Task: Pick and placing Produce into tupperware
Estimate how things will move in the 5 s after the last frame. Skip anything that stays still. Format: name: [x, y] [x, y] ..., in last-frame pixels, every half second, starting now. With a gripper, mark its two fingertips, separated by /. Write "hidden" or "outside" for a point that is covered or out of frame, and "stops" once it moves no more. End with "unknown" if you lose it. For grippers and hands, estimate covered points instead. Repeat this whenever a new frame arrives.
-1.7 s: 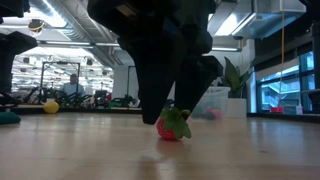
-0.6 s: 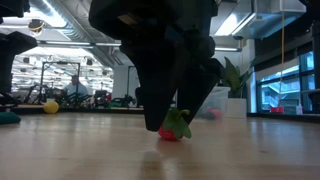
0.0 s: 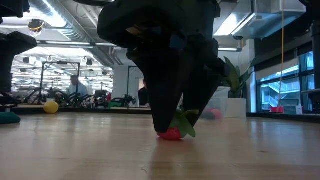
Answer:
red strawberry: [175, 126] [176, 127] [176, 120] [172, 66] [180, 33] [189, 61] [197, 88] [201, 98] [203, 104] [205, 109] [205, 109]
robot's left gripper: [1, 87]/outside [1, 87]/outside [1, 87]/outside outside outside outside outside outside [10, 82]/outside [24, 79]/outside [52, 66]/[32, 51]
robot's right gripper: [161, 133]/[188, 130] [165, 132]/[185, 131] [167, 132]/[183, 131] [165, 69]/[177, 72] [176, 34]/[185, 36] [198, 80]/[205, 78] [194, 95]/[202, 93] [194, 94]/[202, 93] [204, 74]/[214, 71] [225, 15]/[233, 19] [239, 31]/[244, 38]

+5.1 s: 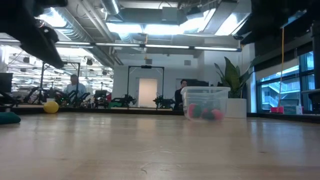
robot's left gripper: [60, 67]/[46, 54] [64, 78]/[65, 74] [73, 61]/[85, 59] [69, 62]/[82, 63] [69, 63]/[82, 63] [68, 63]/[86, 63] [61, 76]/[80, 81] [50, 90]/[68, 98] [40, 92]/[60, 101] [44, 94]/[63, 102] [32, 100]/[52, 109]
robot's right gripper: [237, 35]/[241, 43] [235, 33]/[235, 46] [232, 29]/[234, 40] [232, 28]/[233, 40] [232, 28]/[233, 40] [232, 28]/[233, 40] [232, 28]/[233, 40] [232, 28]/[233, 40] [234, 32]/[235, 43] stops

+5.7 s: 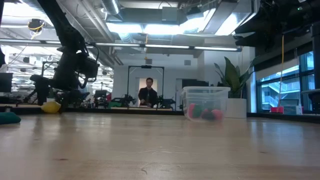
yellow lemon: [51, 107] [52, 107] [52, 107] [52, 107] [51, 107] [50, 107] [71, 97] [119, 71] [167, 45] [189, 60] [192, 80]
robot's left gripper: [41, 106]/[60, 113] [41, 106]/[60, 113] [45, 107]/[62, 113] [46, 107]/[60, 112] [46, 108]/[59, 112] [43, 110]/[54, 114] [66, 101]/[76, 101] [134, 45]/[138, 33] [170, 36]/[174, 23] [196, 61]/[202, 50] [191, 87]/[200, 79]
robot's right gripper: [234, 32]/[235, 44] [234, 32]/[235, 44] [234, 32]/[235, 44] [234, 32]/[235, 44] [234, 32]/[235, 44] [234, 32]/[235, 44] [234, 32]/[235, 44] [234, 31]/[234, 42] [232, 23]/[232, 36] stops

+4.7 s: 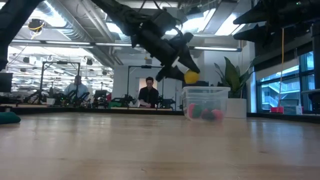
yellow lemon: [191, 77] [192, 82] [203, 104] [198, 109] [195, 111] stops
robot's left gripper: [192, 80]/[199, 71] [192, 87]/[200, 79] [194, 85]/[203, 75] [184, 16]/[188, 3] outside [102, 4]/outside [83, 19]/[86, 12] [80, 39]/[83, 34] [84, 54]/[88, 50] [84, 58]/[88, 54] [84, 58]/[88, 54]
robot's right gripper: [232, 23]/[233, 37] [232, 24]/[233, 37] [232, 24]/[233, 37] [231, 12]/[231, 26] outside/[225, 5] [219, 17]/[228, 20] [234, 30]/[241, 34] [239, 42]/[246, 46] [237, 47]/[244, 52] [237, 46]/[244, 51] [240, 42]/[247, 47]

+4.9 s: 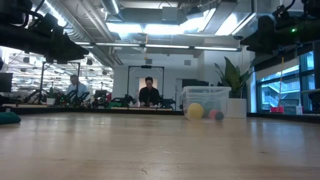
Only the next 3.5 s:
robot's right gripper: [238, 44]/[245, 49] [248, 51]/[252, 57] [246, 51]/[252, 56] [246, 59]/[252, 63] stops

